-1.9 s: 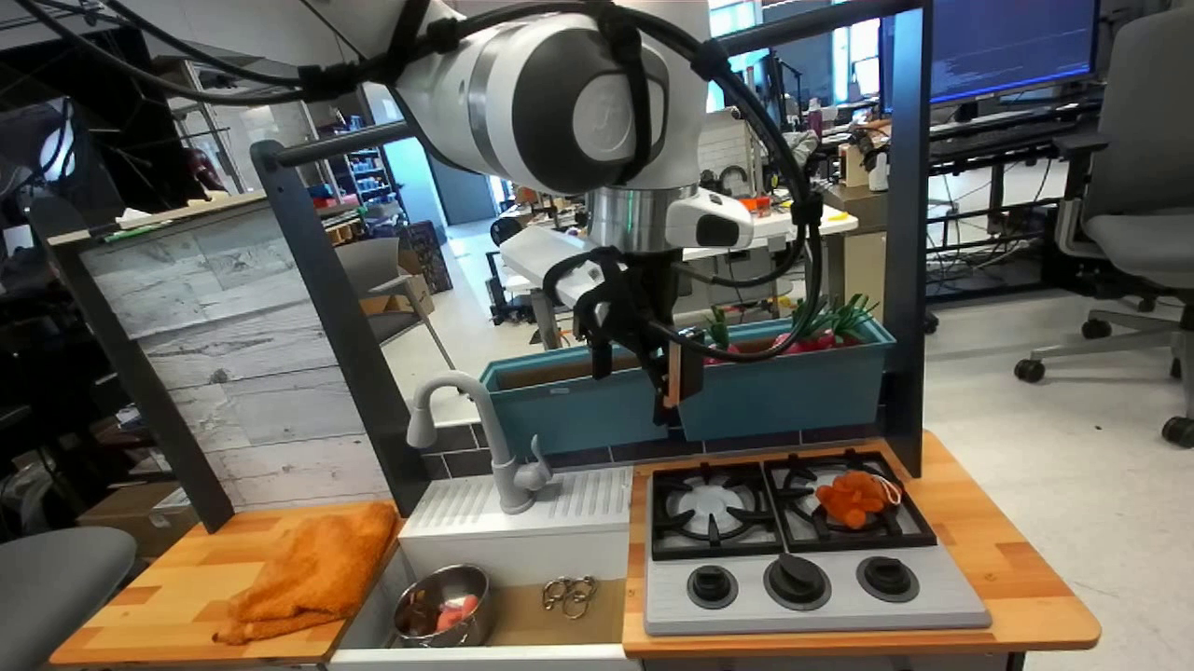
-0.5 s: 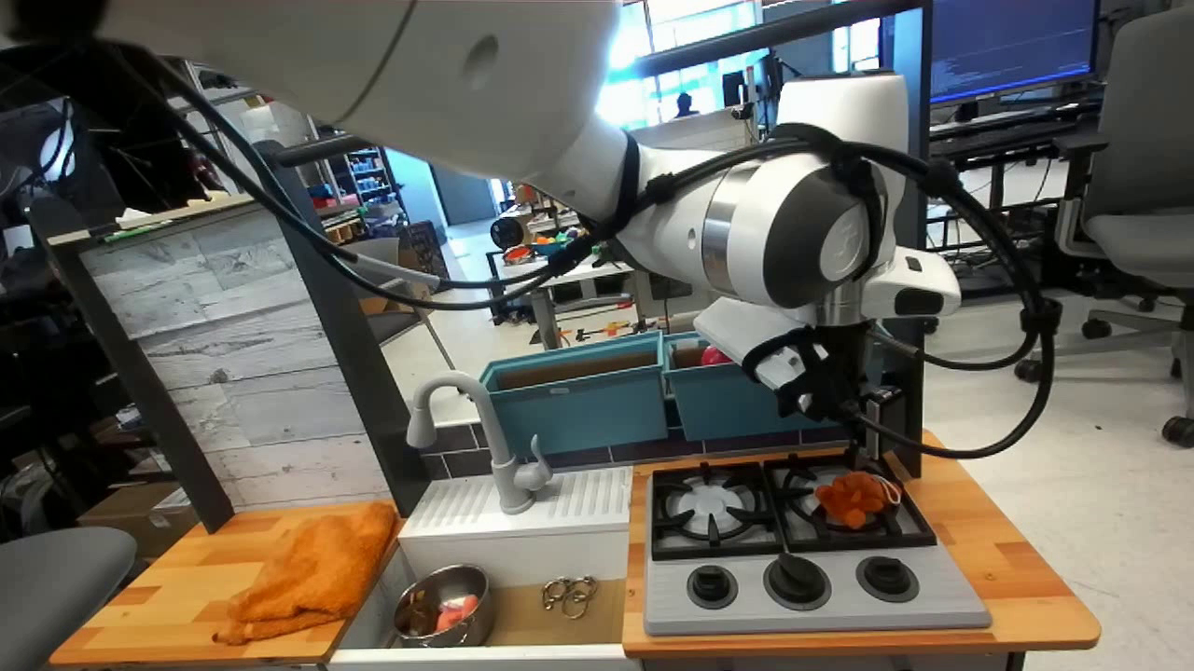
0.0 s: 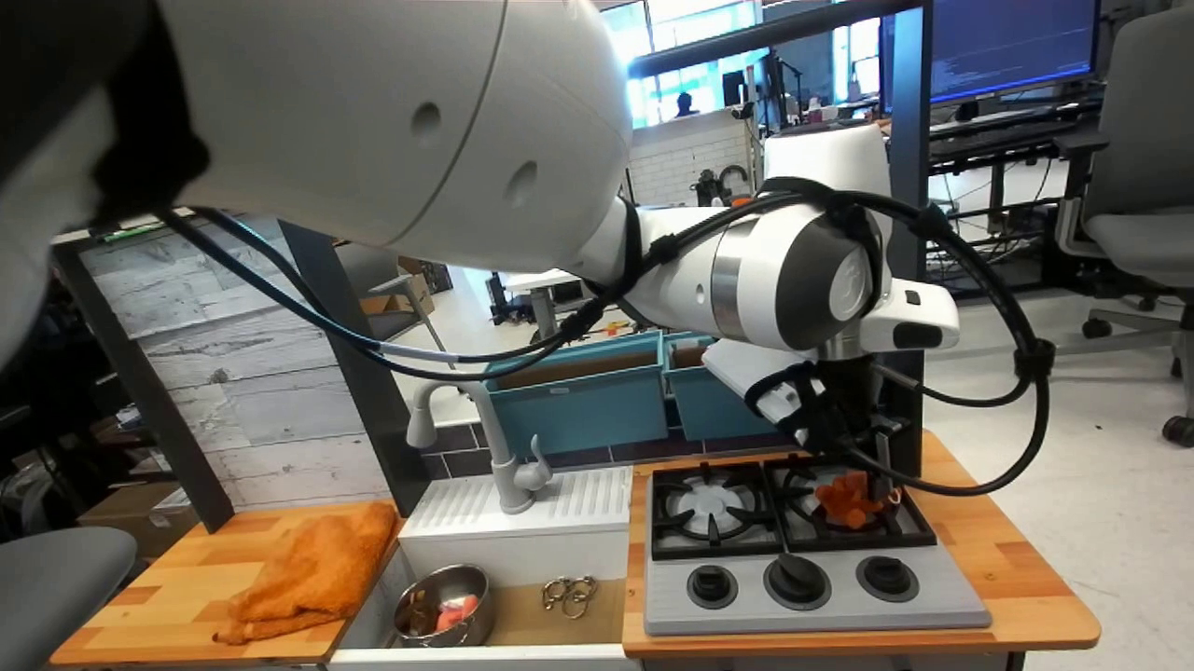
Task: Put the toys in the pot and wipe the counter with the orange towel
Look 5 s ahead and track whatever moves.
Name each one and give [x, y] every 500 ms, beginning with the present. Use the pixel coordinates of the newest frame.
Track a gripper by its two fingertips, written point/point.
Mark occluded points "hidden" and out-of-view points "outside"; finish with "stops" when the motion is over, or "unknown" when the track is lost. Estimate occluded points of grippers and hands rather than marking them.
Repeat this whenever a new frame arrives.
orange plush toy: [854, 498] [854, 500] [853, 503] [831, 496] [767, 468] [702, 440] [636, 467] [570, 522] [446, 571] [364, 554] [379, 544]
gripper: [881, 497]/[815, 449] [873, 510]/[829, 476] [842, 504]/[837, 499] [835, 501]/[834, 500] [802, 427]/[801, 426] [706, 417]/[705, 417] [620, 468]/[618, 468] [563, 529]/[561, 529] [439, 578]/[437, 578] [328, 568]/[326, 568] [391, 536]/[389, 536]

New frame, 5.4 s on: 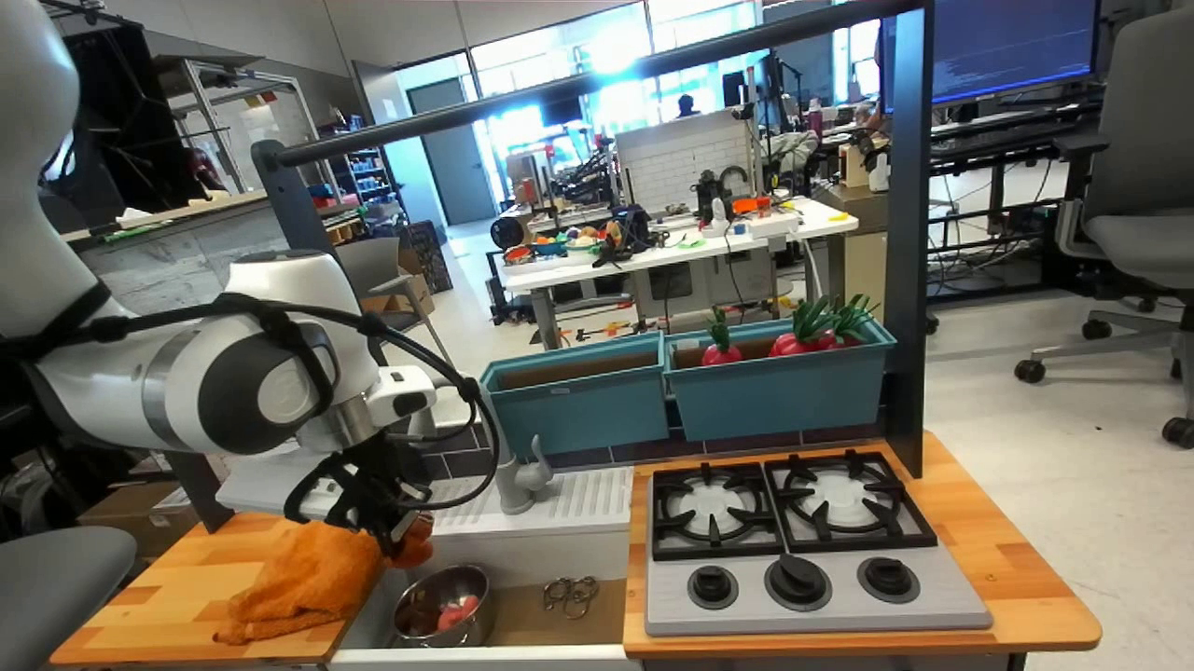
orange plush toy: [409, 541] [466, 591] stops
gripper: [398, 553]/[395, 552] [435, 563]/[397, 560] [462, 546]/[398, 547] [462, 547]/[397, 546] [461, 460]/[393, 463] [405, 397]/[328, 403] [396, 413]/[319, 419] [356, 454]/[284, 465] [327, 524]/[258, 538] [314, 554]/[242, 562] [346, 571]/[280, 579]

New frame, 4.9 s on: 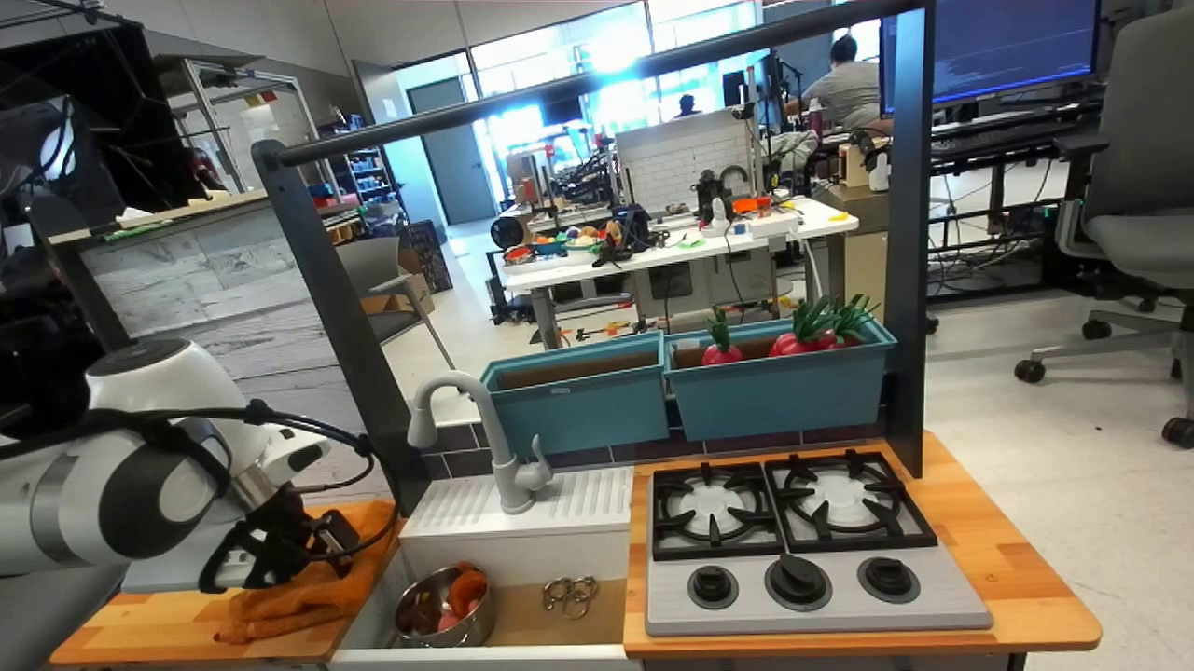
orange towel: [313, 574] [310, 585] [269, 594] [194, 596] [162, 593] [158, 596] [153, 598] [160, 596] [268, 574] [332, 566] [334, 574]
gripper: [344, 572]/[277, 579] [352, 577]/[286, 586] [321, 614]/[254, 634] [221, 610]/[146, 627] [268, 574]/[200, 587] [372, 544]/[312, 548] [253, 583]/[180, 592] [184, 612]/[101, 629] [314, 582]/[245, 593] [392, 598]/[324, 607] [378, 595]/[308, 615]

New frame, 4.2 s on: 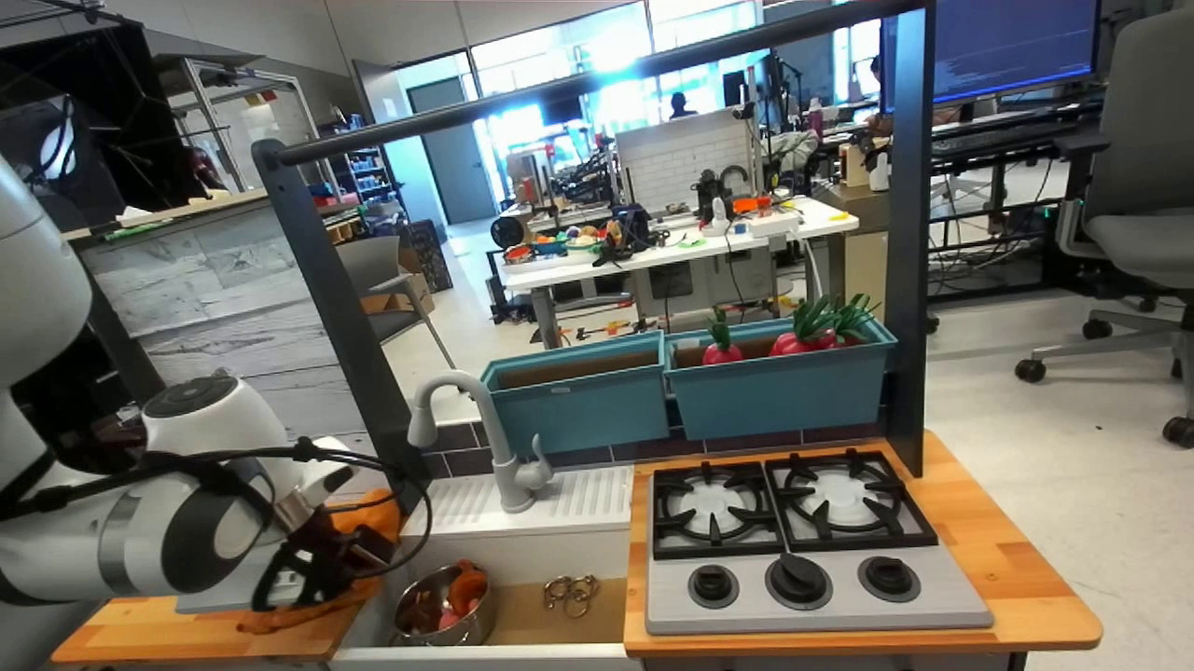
orange towel: [330, 561] [332, 569] [334, 578] [328, 579] [298, 563] stops
gripper: [369, 582]/[303, 591] [381, 598]/[313, 611] [375, 593]/[307, 616] [370, 581]/[328, 598] [188, 522]/[185, 523] [135, 477]/[96, 488] [120, 446]/[58, 463] [123, 494]/[34, 514] [145, 512]/[54, 508] [135, 504]/[49, 490] [45, 430]/outside

